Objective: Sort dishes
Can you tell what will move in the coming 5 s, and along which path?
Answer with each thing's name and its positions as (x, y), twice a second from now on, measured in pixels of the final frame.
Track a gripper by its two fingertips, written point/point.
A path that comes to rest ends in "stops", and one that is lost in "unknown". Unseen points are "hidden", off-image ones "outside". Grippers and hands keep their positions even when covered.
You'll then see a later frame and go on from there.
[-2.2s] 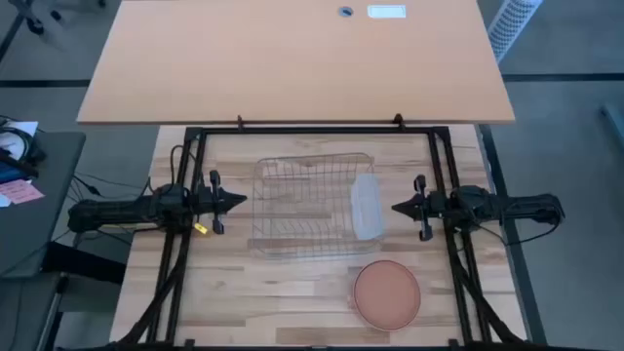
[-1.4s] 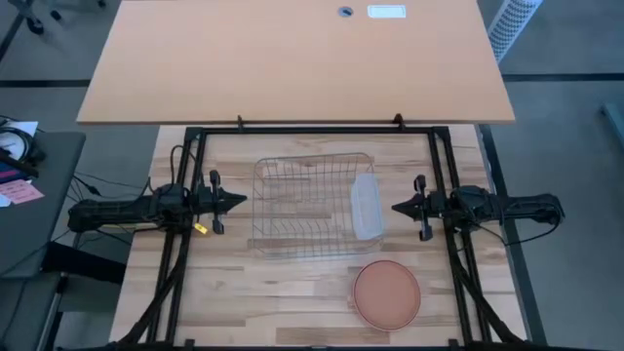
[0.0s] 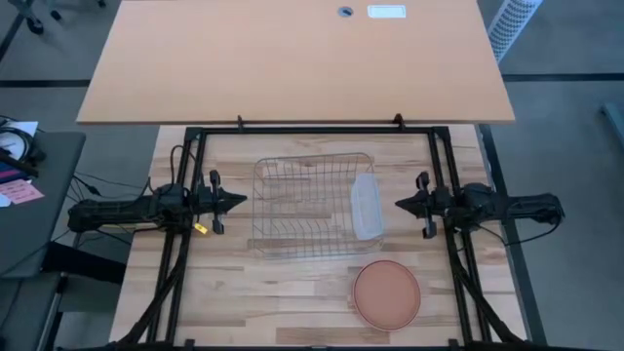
robot's left gripper: (248, 199)/(248, 199) (248, 199)/(248, 199) (248, 199)/(248, 199) (248, 199)/(248, 199) (248, 199)/(248, 199) (248, 199)/(248, 199) (235, 184)/(235, 184) (221, 151)/(221, 151) (269, 222)/(269, 222) (258, 253)/(258, 253) (257, 261)/(257, 261)
robot's right gripper: (396, 203)/(396, 203) (418, 170)/(418, 170) (426, 147)/(426, 146) (393, 206)/(393, 206) (393, 232)/(393, 232) (397, 245)/(397, 245) (395, 242)/(395, 241) (395, 240)/(394, 239) (387, 221)/(387, 221) (382, 221)/(382, 220) (400, 268)/(400, 267)

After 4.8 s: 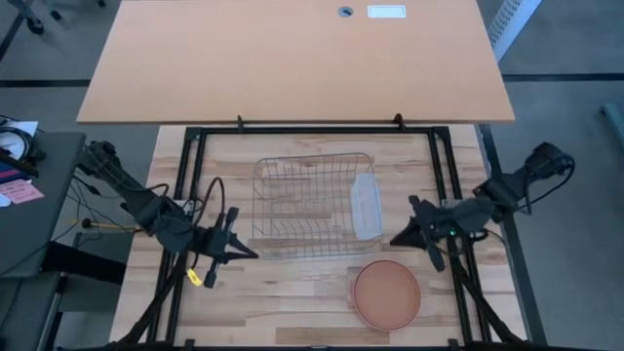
pink round plate: (387, 295) (387, 295) (387, 295) (387, 295) (387, 295) (387, 295) (392, 290) (395, 285) stops
robot's left gripper: (258, 258)/(258, 258) (257, 261)/(257, 261) (259, 261)/(259, 261) (266, 266)/(266, 266) (267, 264)/(267, 264) (267, 263)/(267, 263) (267, 263)/(267, 263) (267, 262)/(267, 262) (267, 262)/(267, 262) (272, 252)/(272, 252) (278, 240)/(278, 240)
robot's right gripper: (390, 245)/(390, 244) (406, 277)/(406, 275) (400, 289)/(403, 277) (396, 292)/(402, 271) (401, 279)/(408, 258) (401, 276)/(407, 255) (405, 266)/(412, 247) (413, 252)/(420, 235) (409, 257)/(416, 240) (400, 265)/(408, 246) (401, 262)/(407, 244)

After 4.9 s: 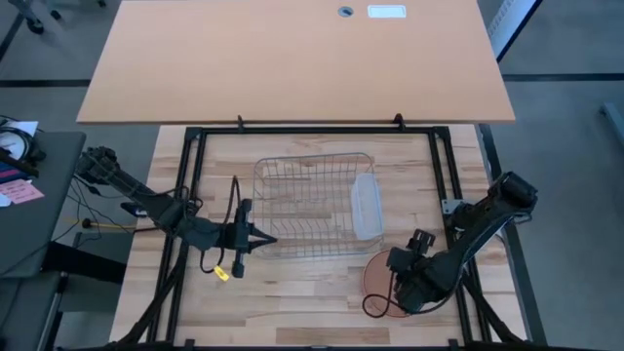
pink round plate: (396, 284) (397, 282) (399, 277) stops
robot's right gripper: (400, 263)/(407, 246) (400, 256)/(406, 239) (403, 246)/(407, 237) (405, 244)/(405, 243) (396, 254)/(400, 239) (399, 245)/(402, 235) (402, 239)/(402, 239) (400, 268)/(401, 266) (392, 297)/(395, 286) (390, 303)/(395, 287) (388, 314)/(391, 302)

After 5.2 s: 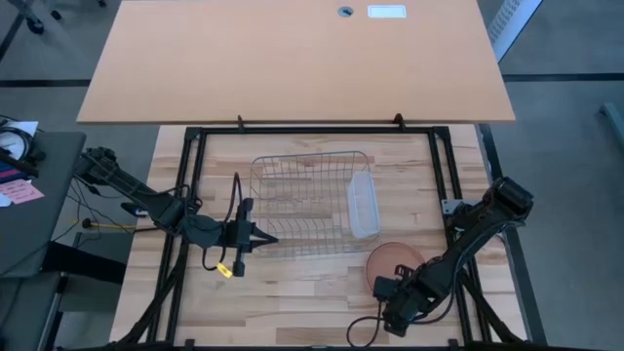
pink round plate: (397, 275) (396, 278) (393, 278) (389, 279) (385, 278) (382, 277) (379, 276) stops
robot's left gripper: (278, 241)/(278, 241) (278, 241)/(278, 241) (278, 241)/(278, 241) (281, 250)/(281, 250) (316, 284)/(316, 284) (345, 301)/(345, 301) (352, 295)/(352, 295) (353, 289)/(352, 292) stops
robot's right gripper: (387, 312)/(389, 303) (388, 309)/(388, 308) (389, 309)/(389, 309) (385, 309)/(385, 308) (379, 306)/(379, 305) (376, 305)/(376, 304) stops

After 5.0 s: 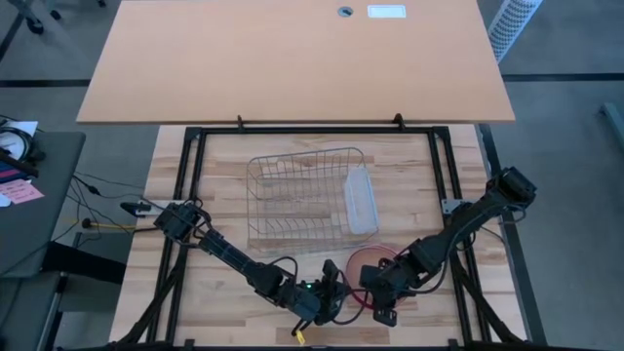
robot's right gripper: (373, 307)/(373, 306) (373, 307)/(373, 307) (373, 307)/(373, 307) (373, 307)/(373, 307) (373, 307)/(373, 306) (373, 307)/(373, 306) (370, 306)/(370, 305) (369, 305)/(369, 304) (367, 307)/(367, 304) (366, 304)/(366, 301) (360, 291)/(365, 280)

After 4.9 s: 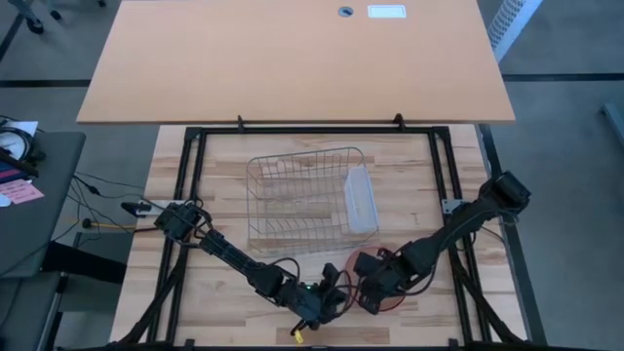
pink round plate: (377, 279) (375, 279) (378, 288) (375, 288) (373, 288) (373, 288) (372, 289) (373, 292) (376, 296) stops
robot's left gripper: (346, 296)/(345, 299) (344, 284)/(344, 287) (342, 280)/(341, 283) (337, 284)/(336, 287) stops
robot's right gripper: (360, 292)/(364, 282) (362, 289)/(366, 281) (355, 289)/(356, 285) (378, 288)/(379, 284) (394, 294)/(394, 294) (391, 295)/(391, 294) (383, 295)/(383, 295) (372, 297)/(372, 297) (366, 298)/(366, 297) (387, 289)/(387, 289) (399, 295)/(399, 295)

